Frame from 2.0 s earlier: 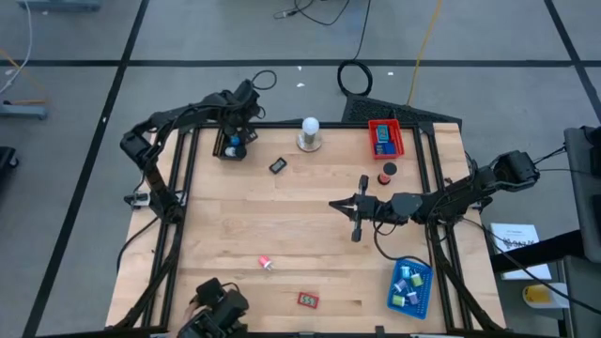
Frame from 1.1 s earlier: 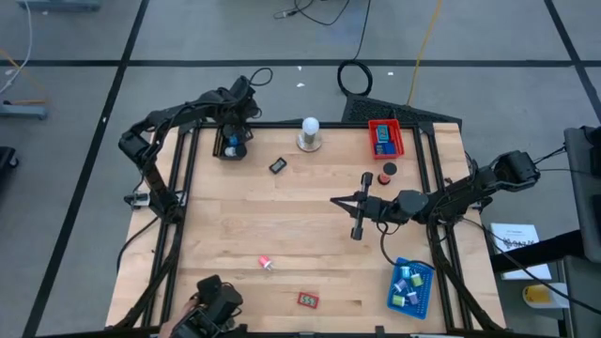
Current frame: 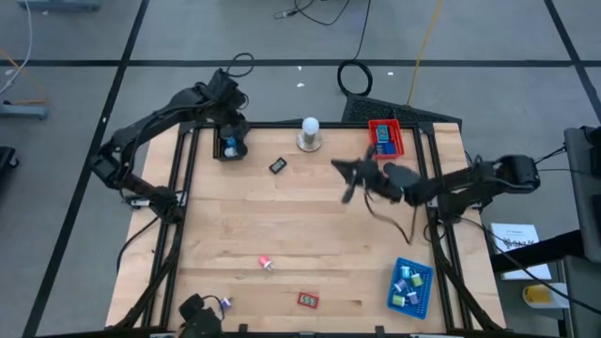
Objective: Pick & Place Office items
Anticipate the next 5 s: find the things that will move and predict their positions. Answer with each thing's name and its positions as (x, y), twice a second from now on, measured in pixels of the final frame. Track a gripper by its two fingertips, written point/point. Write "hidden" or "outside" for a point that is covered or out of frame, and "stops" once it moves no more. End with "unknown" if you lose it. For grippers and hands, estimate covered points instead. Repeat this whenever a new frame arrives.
white sand timer: (233, 151) (233, 151) (233, 151) (233, 151) (233, 151) (233, 151) (233, 151) (233, 151) (233, 151) (233, 151) (225, 142)
robot's left gripper: (237, 114)/(243, 120) (244, 111)/(248, 115) (239, 116)/(240, 116) (239, 118)/(239, 118) (241, 130)/(244, 135) (240, 132)/(246, 150) (239, 134)/(243, 152) (239, 137)/(241, 156) (236, 140)/(238, 160) (237, 144)/(238, 156) (226, 129)/(231, 141)
robot's right gripper: (332, 160)/(332, 160) (330, 139)/(330, 139) (335, 130)/(335, 130) (334, 134)/(334, 134) stops

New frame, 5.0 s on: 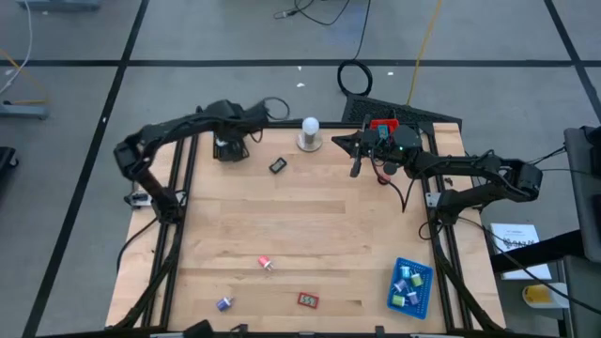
white sand timer: (225, 142) (250, 145) (265, 147) stops
robot's left gripper: (226, 129)/(231, 141) (257, 126)/(264, 135) (261, 136)/(268, 144) (262, 133)/(271, 145) (248, 117)/(258, 130) (230, 113)/(243, 123) (231, 117)/(242, 128) stops

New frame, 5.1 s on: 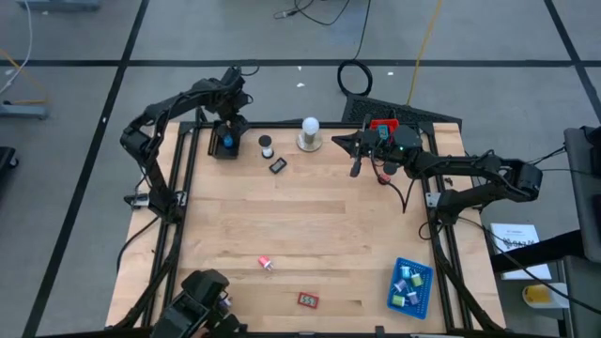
orange sand timer: (232, 125) (234, 111) (247, 127) (248, 159) (247, 163) (246, 168) stops
robot's left gripper: (232, 118)/(239, 125) (234, 98)/(242, 105) (245, 116)/(251, 123) (245, 150)/(251, 157) (244, 161)/(251, 168) (243, 156)/(253, 169) (212, 131)/(227, 139) (215, 125)/(231, 136) (218, 129)/(229, 137) (214, 125)/(223, 131) (213, 121)/(222, 127)

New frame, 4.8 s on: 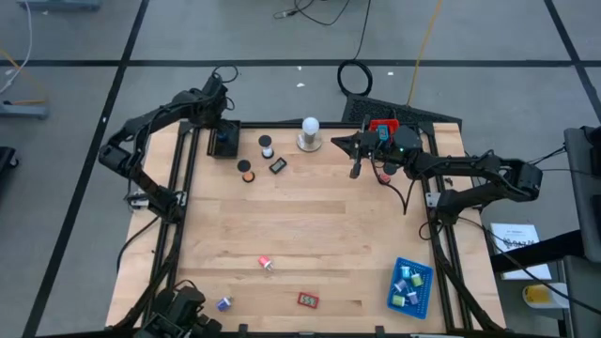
orange sand timer: (246, 171) (246, 171) (246, 171) (246, 171) (246, 171) (246, 171) (246, 171) (246, 171) hidden hidden (219, 143)
robot's left gripper: (213, 123)/(222, 129) (213, 121)/(222, 126) (213, 121)/(223, 127) (209, 114)/(224, 123) (230, 137)/(240, 147) (239, 152)/(251, 165) (241, 159)/(252, 173) (239, 163)/(245, 173) (210, 136)/(219, 144) (210, 128)/(219, 135) (211, 132)/(220, 139)

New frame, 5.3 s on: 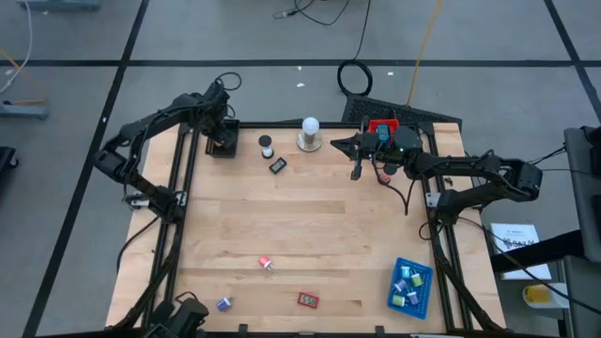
white sand timer: (267, 146) (267, 146) (267, 146) (267, 146) (267, 146) (267, 146) (267, 146) (267, 146) (264, 145) (255, 137) hidden
robot's left gripper: (211, 131)/(220, 137) (211, 133)/(220, 139) (212, 131)/(223, 139) (205, 129)/(217, 138) (206, 126)/(218, 135) (221, 123)/(231, 132) (255, 131)/(261, 139) (259, 131)/(270, 145) (262, 137)/(269, 146) (245, 123)/(253, 131) (223, 120)/(233, 126)

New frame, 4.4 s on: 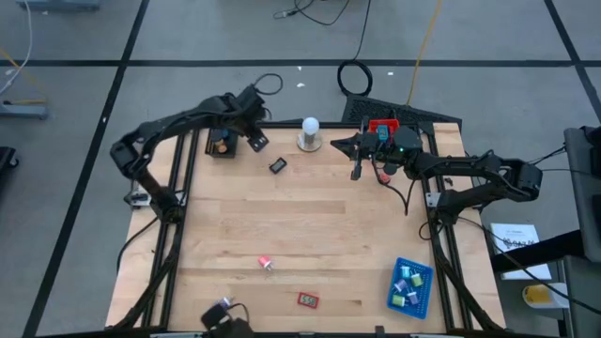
white sand timer: (255, 137) hidden hidden hidden hidden hidden (224, 131) stops
small black digital clock: (278, 165) (278, 165) (278, 165) (278, 165) (278, 165) (278, 165) (278, 165) (278, 165) (278, 165) (284, 166) (296, 169)
robot's left gripper: (252, 128)/(259, 136) (224, 121)/(234, 128) (223, 125)/(233, 131) (224, 129)/(234, 134) (220, 116)/(236, 126) (262, 149)/(263, 150) (275, 167)/(276, 169) (274, 169)/(282, 177) (268, 164)/(280, 174) (273, 168)/(278, 174) (291, 167)/(295, 174)
robot's right gripper: (331, 141)/(331, 141) (331, 142)/(331, 142) (331, 142)/(331, 142) (331, 142)/(331, 142) (331, 142)/(331, 142) (331, 140)/(331, 140) (330, 144)/(330, 144) (330, 145)/(330, 145) (329, 147)/(329, 147) (329, 147)/(329, 147) (332, 156)/(332, 156)

